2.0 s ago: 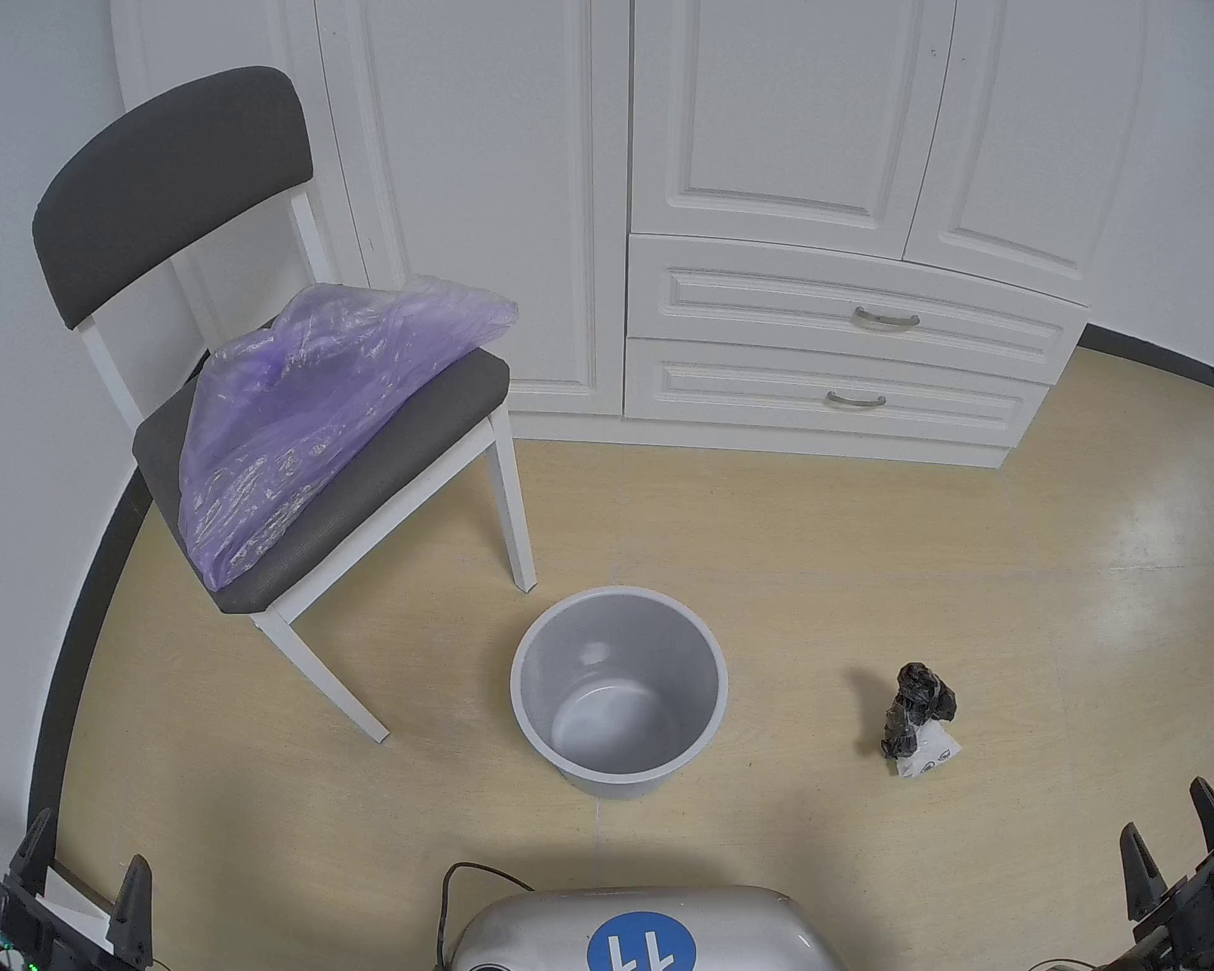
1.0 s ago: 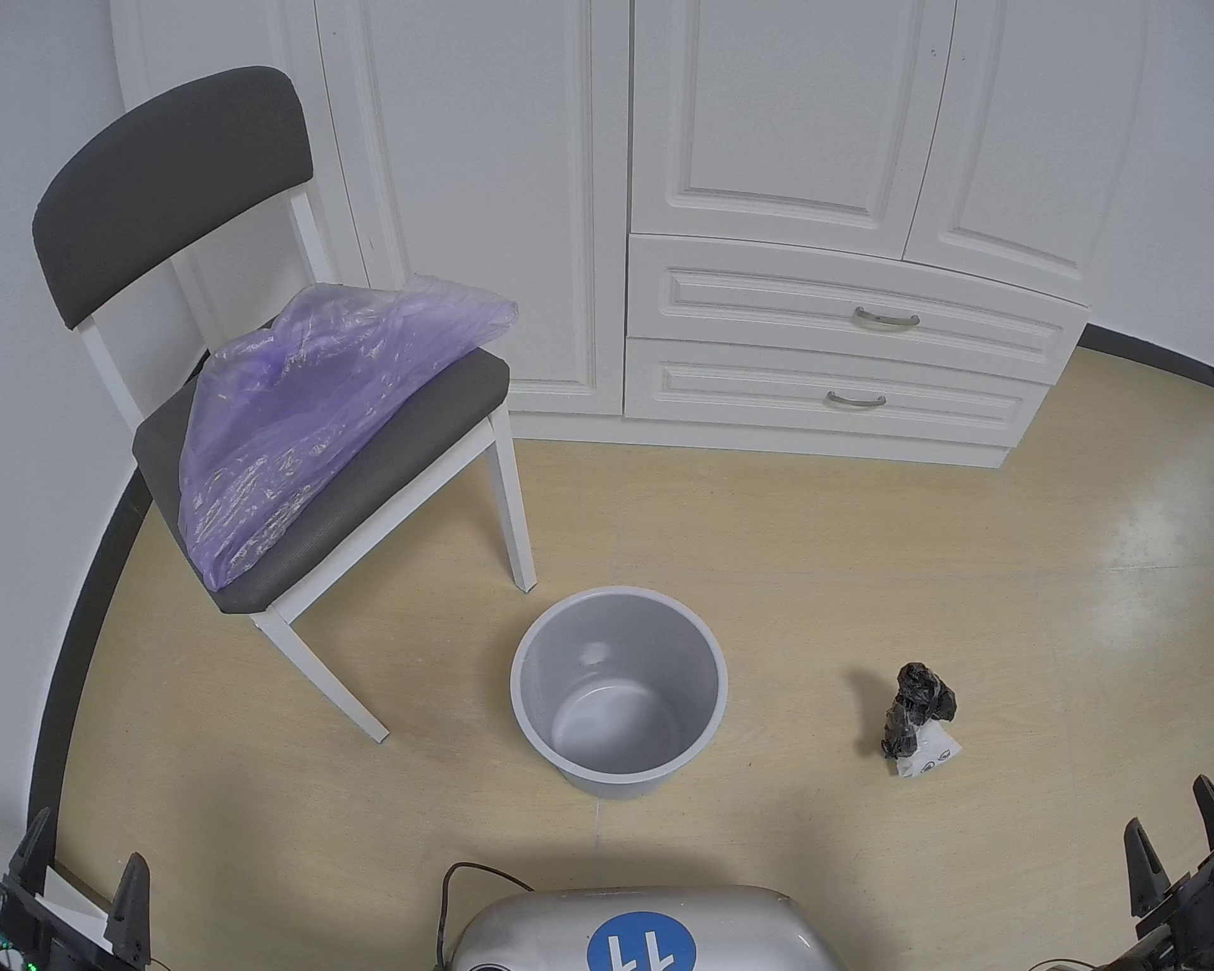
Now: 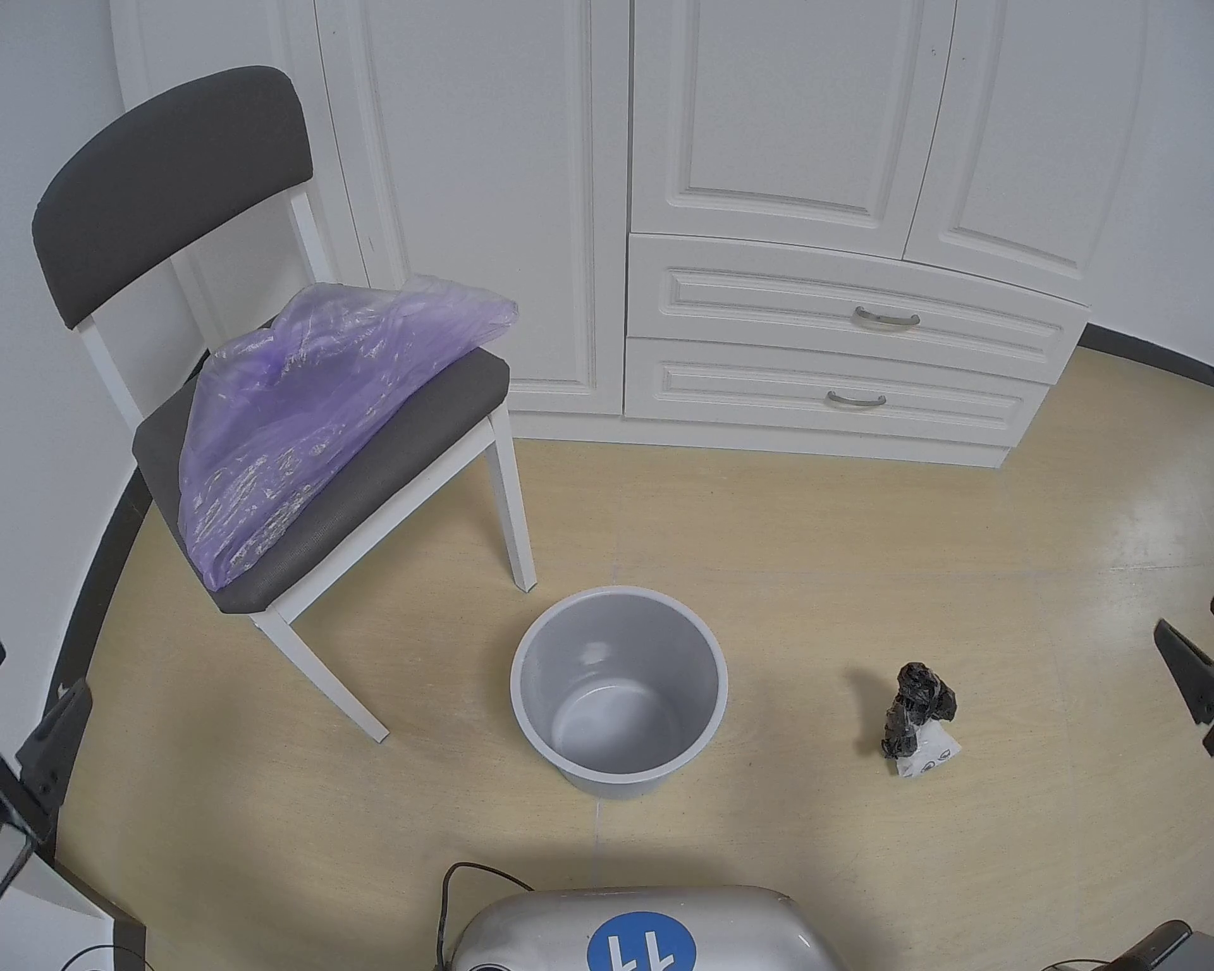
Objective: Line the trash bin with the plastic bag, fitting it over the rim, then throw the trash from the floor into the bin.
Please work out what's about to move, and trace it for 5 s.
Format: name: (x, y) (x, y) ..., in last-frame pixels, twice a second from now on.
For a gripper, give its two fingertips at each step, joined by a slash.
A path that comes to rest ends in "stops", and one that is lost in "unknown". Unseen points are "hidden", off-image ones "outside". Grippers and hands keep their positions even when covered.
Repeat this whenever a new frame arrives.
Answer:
purple plastic bag: (315, 402) (315, 402) (315, 402) (317, 400) (315, 400) (313, 400) (315, 398) (317, 398) (318, 398) (334, 398) (376, 400)
robot's left gripper: (2, 650)/(82, 686) (72, 585)/(167, 617) (128, 526)/(224, 572) (148, 519)/(235, 570) (126, 508)/(211, 552) (124, 484)/(209, 522) (139, 492)/(204, 521) (172, 484)/(177, 485) (196, 508)/(201, 509) (239, 466)/(245, 466) (338, 409)/(345, 411)
robot's right gripper: (1162, 628)/outside (1091, 519)/(1157, 529) (1045, 522)/(1118, 530) (1046, 520)/(1119, 528) (1046, 517)/(1119, 526) (1044, 520)/(1118, 528) (1046, 519)/(1120, 527) (1047, 528)/(1121, 531) (1063, 531)/(1138, 524) (1029, 499)/(1108, 497) (900, 527)/(991, 528)

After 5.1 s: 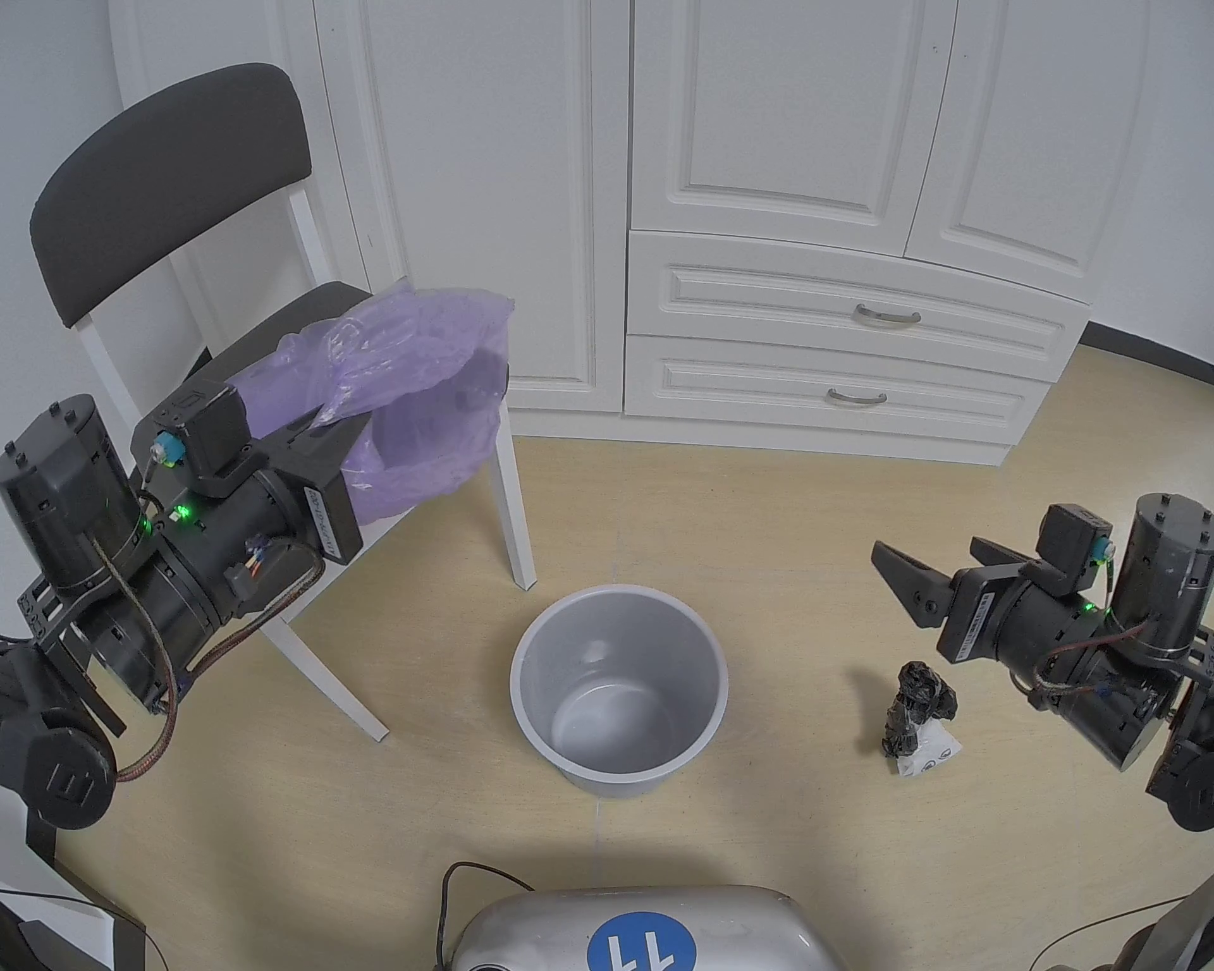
purple plastic bag: (385, 400) (450, 425) (493, 493) (497, 573) (513, 576) (517, 540) (522, 503) (528, 502) (532, 519) (545, 539) (593, 569)
robot's left gripper: (358, 400)/(364, 402) (424, 409)/(432, 411) (438, 401)/(446, 405) (439, 357)/(447, 361) (464, 315)/(472, 318) (466, 285)/(474, 287) (466, 260)/(475, 262) (454, 268)/(463, 270) (469, 284)/(478, 286) (472, 278)/(481, 280) (455, 350)/(463, 354)
robot's right gripper: (881, 549)/(974, 544) (852, 575)/(945, 574) (829, 589)/(916, 596) (759, 676)/(843, 678) (722, 766)/(802, 760) (679, 711)/(746, 722) (684, 746)/(748, 764) (690, 698)/(748, 724) (696, 675)/(752, 703) (686, 685)/(743, 711) (725, 696)/(728, 697)

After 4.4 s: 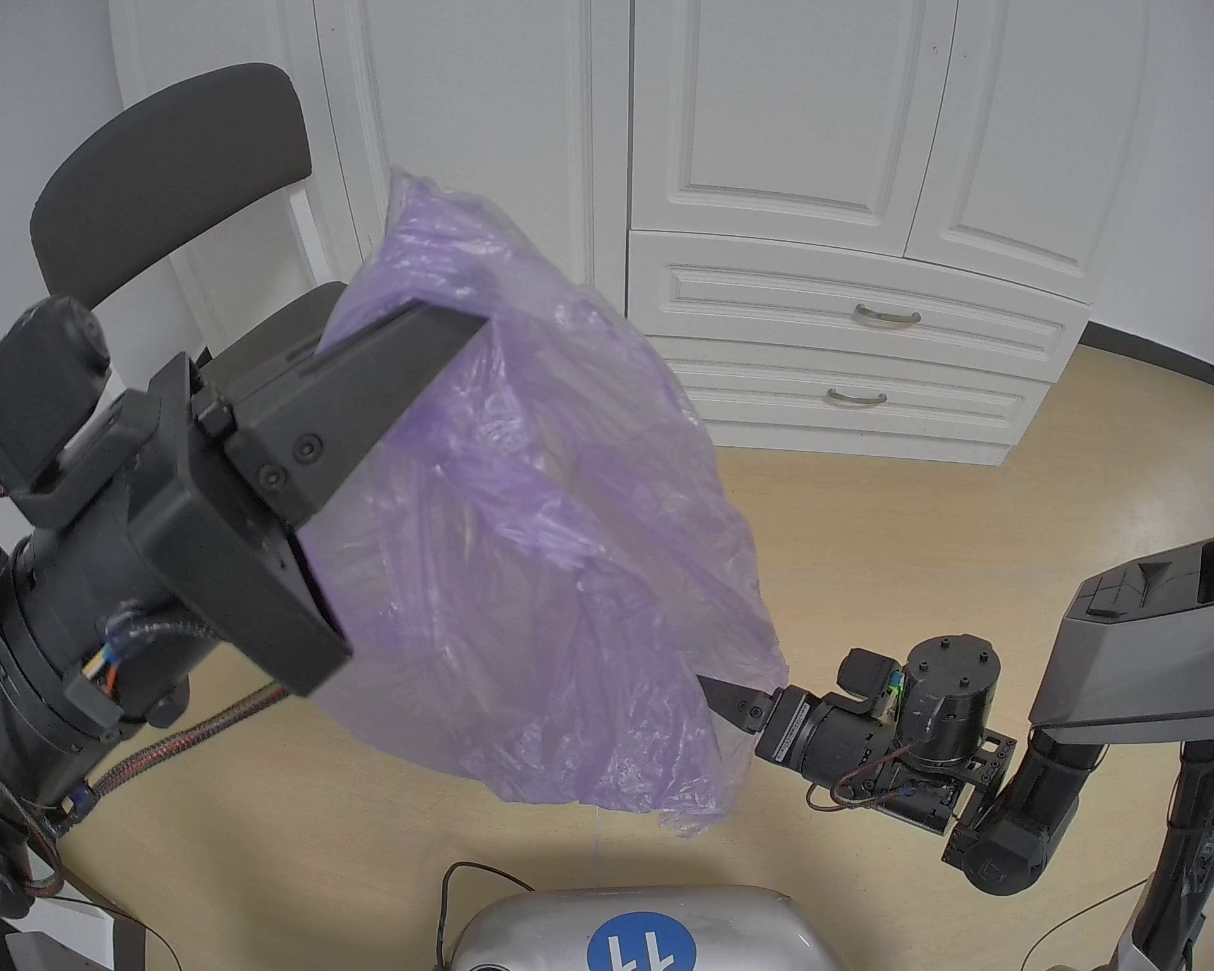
purple plastic bag: (535, 533) (583, 563) (631, 592) (679, 622) (687, 622) (692, 603) (687, 607) (660, 618) (656, 628) (668, 637) (690, 662)
robot's left gripper: (473, 281)/(482, 283) (464, 308)/(472, 310) (417, 470)/(424, 474) (429, 569)/(436, 572) (432, 575)/(438, 577) (419, 561)/(425, 562) (394, 565)/(399, 566) (367, 575)/(372, 577) (352, 579)/(357, 580) (390, 569)/(395, 570) (507, 570)/(512, 571)
robot's right gripper: (688, 682)/(745, 709) (720, 701)/(723, 702) (786, 633)/(789, 633) (899, 564)/(903, 564) (907, 578)/(912, 579) (933, 557)/(937, 557) (956, 584)/(960, 584) (963, 593)/(967, 593) (973, 598)/(977, 597) (936, 587)/(940, 586) (884, 571)/(889, 569)

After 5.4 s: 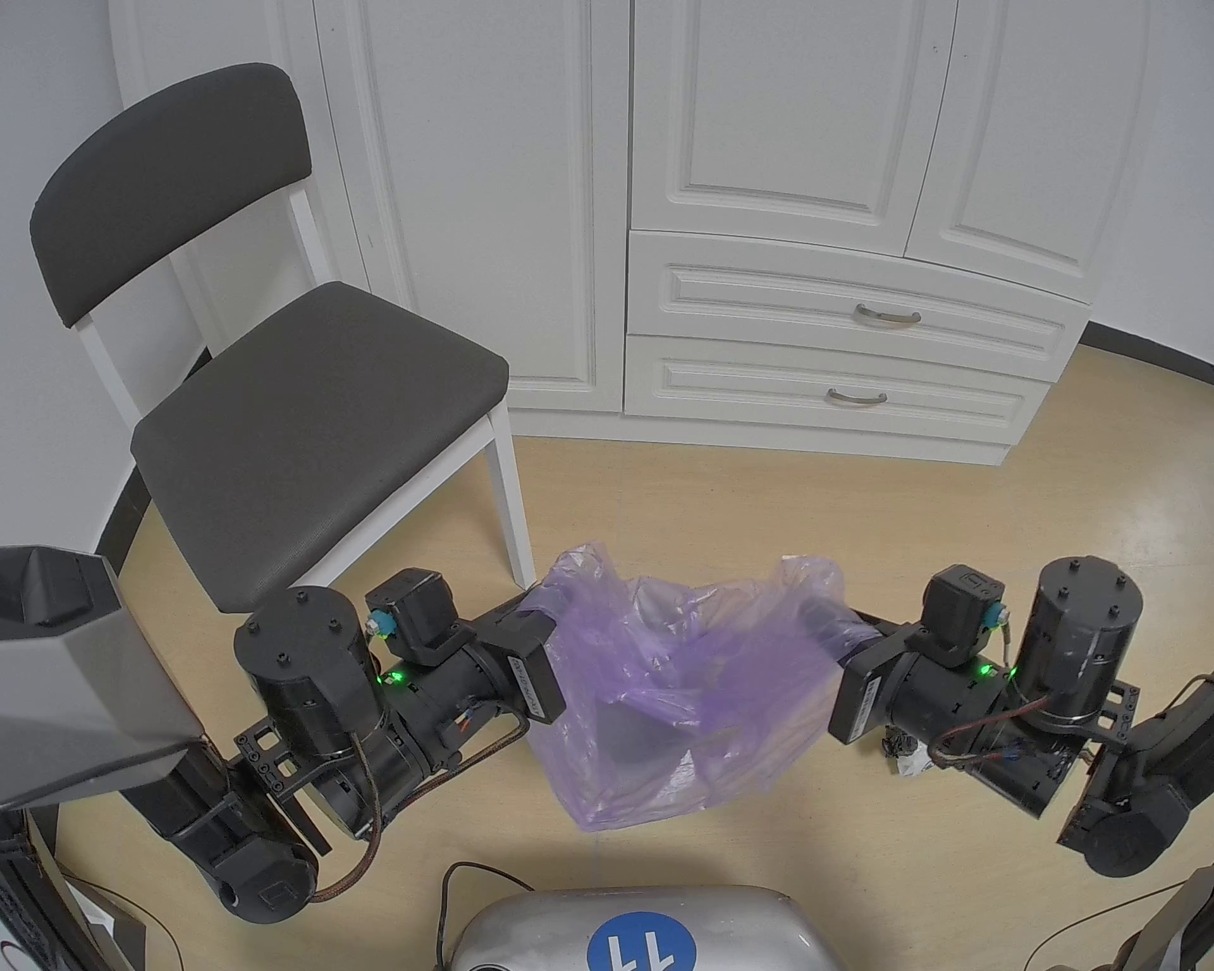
purple plastic bag: (679, 683) (626, 700) (613, 723) (617, 720) (618, 709) (631, 696) (648, 690) (645, 693) (636, 696) stops
robot's left gripper: (559, 586)/(565, 587) (590, 609)/(596, 610) (611, 631)/(617, 632) (637, 655)/(643, 656) (649, 618)/(655, 618) (649, 604)/(653, 603) (681, 617)/(685, 616) (658, 617)/(662, 616) (598, 603)/(602, 602) (582, 596)/(586, 595) (550, 587)/(555, 587)
robot's right gripper: (806, 611)/(811, 609) (724, 671)/(729, 669) (698, 706)/(703, 704) (693, 696)/(697, 696) (692, 680)/(696, 680) (725, 648)/(728, 649) (737, 614)/(741, 615) (738, 606)/(741, 607) (736, 619)/(740, 620) (739, 662)/(743, 662) (749, 623)/(754, 623)

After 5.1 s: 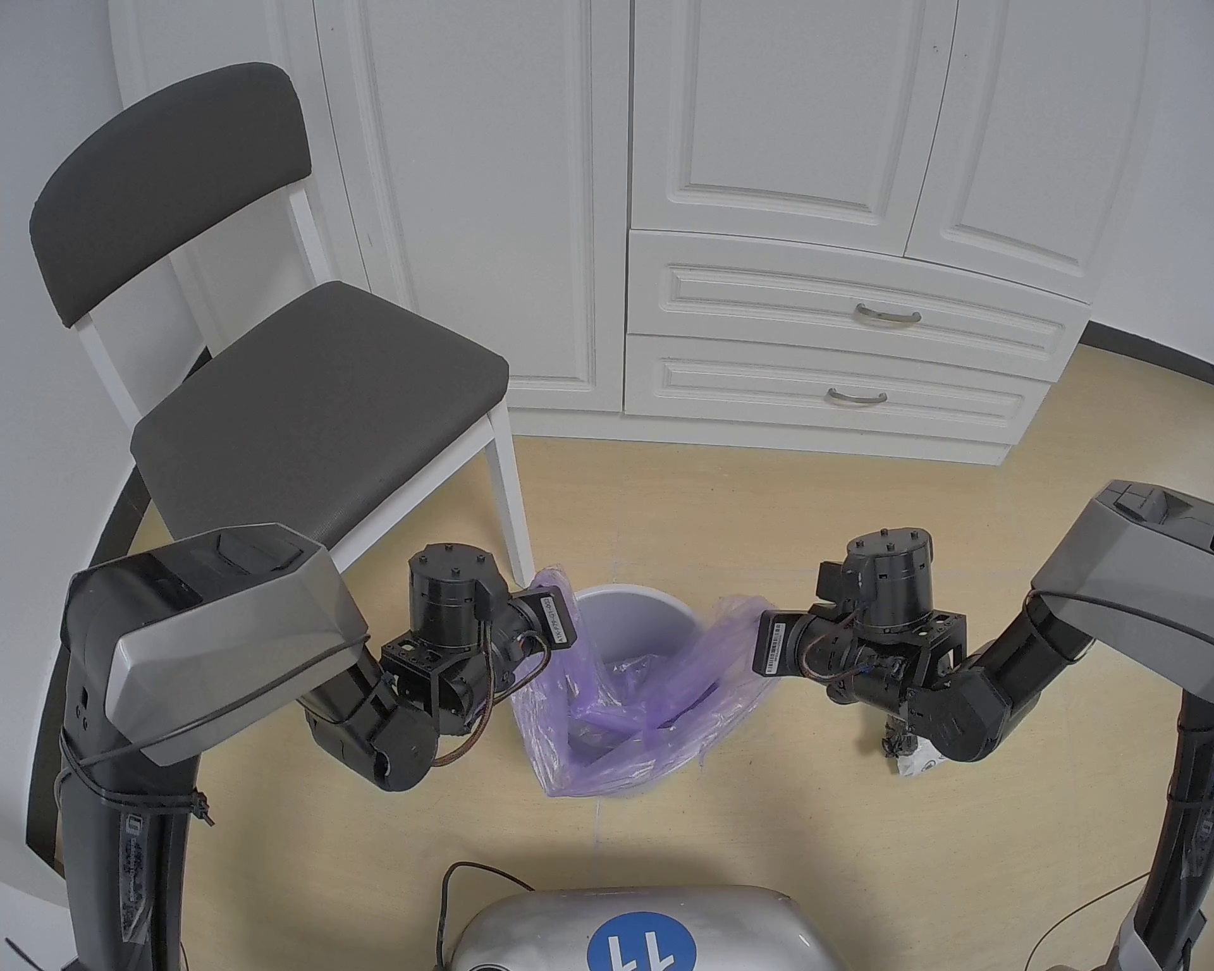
purple plastic bag: (632, 694) (633, 695) (633, 696) (635, 690) (637, 691) (645, 718) (652, 730) (656, 733) (656, 730) (654, 723) (648, 720)
robot's left gripper: (546, 586)/(550, 585) (498, 610)/(503, 610) (453, 620)/(457, 622) (444, 623)/(448, 624) (445, 628)/(449, 629) (442, 668)/(447, 670) (433, 699)/(437, 701) (430, 708)/(434, 711) (447, 735)/(451, 738) (463, 698)/(467, 699) (475, 680)/(479, 681)
robot's right gripper: (756, 621)/(760, 621) (788, 628)/(792, 628) (810, 629)/(814, 628) (839, 667)/(842, 666) (847, 685)/(850, 683) (855, 731)/(858, 729) (865, 745)/(868, 742) (883, 754)/(886, 750) (870, 760)/(873, 757) (844, 702)/(848, 699) (810, 693)/(813, 691)

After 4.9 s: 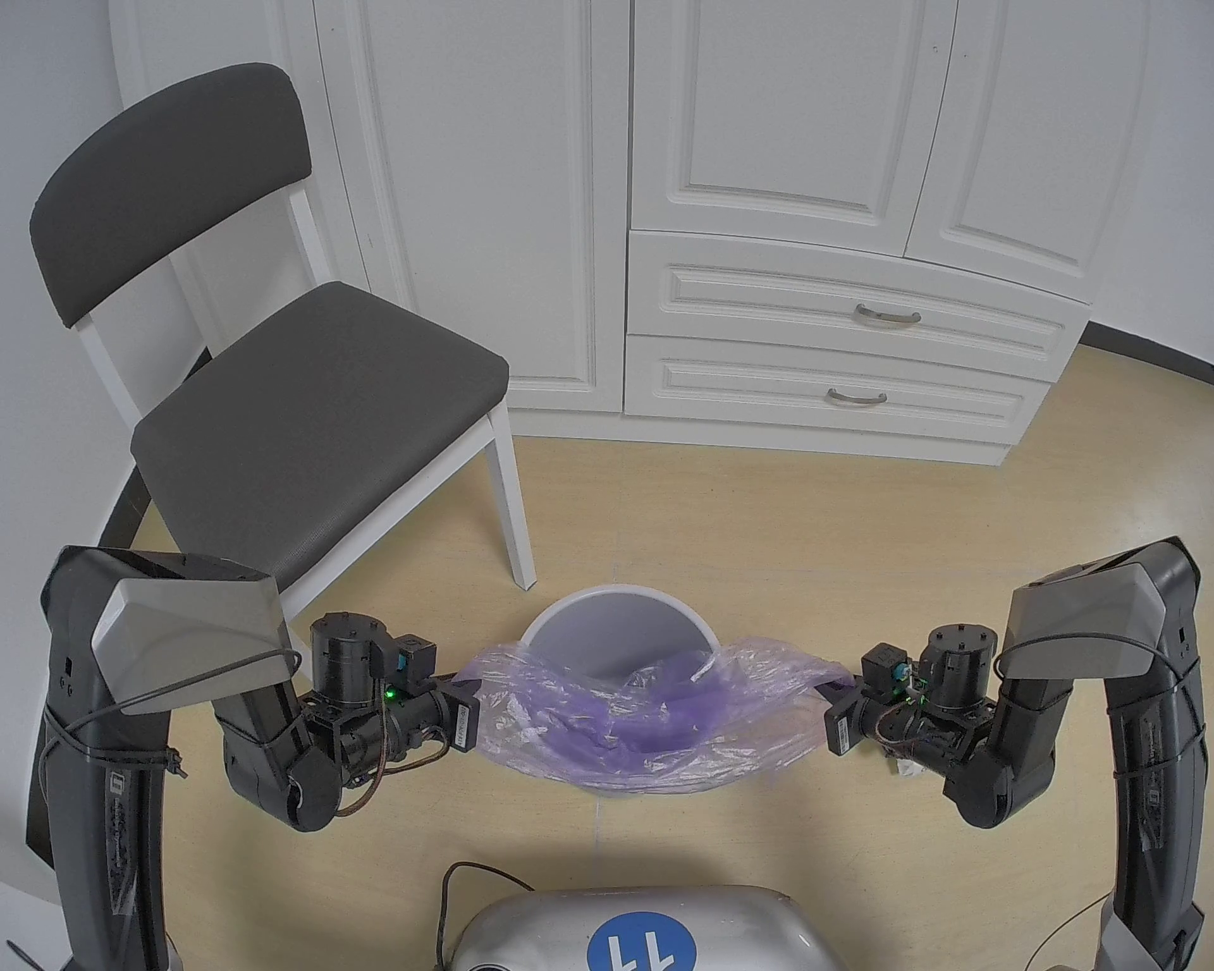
purple plastic bag: (649, 717) (646, 731) (643, 731) (637, 723) (642, 728) (656, 729) (678, 717) (675, 717) (666, 728) stops
robot's left gripper: (473, 677)/(477, 679) (467, 690)/(471, 692) (452, 695)/(456, 697) (442, 696)/(446, 698) (454, 697)/(458, 699) (462, 683)/(466, 685) (461, 676)/(465, 678) (450, 678)/(454, 680) (448, 671)/(453, 673) (442, 658)/(462, 666) (405, 658)/(481, 688)
robot's right gripper: (816, 680)/(820, 678) (813, 714)/(816, 712) (828, 720)/(832, 717) (837, 712)/(840, 710) (833, 712)/(843, 706) (808, 715)/(858, 669) (872, 720)/(898, 684) (887, 716)/(910, 682) (881, 687)/(913, 656) (791, 642)/(868, 607) (655, 670)/(740, 612)

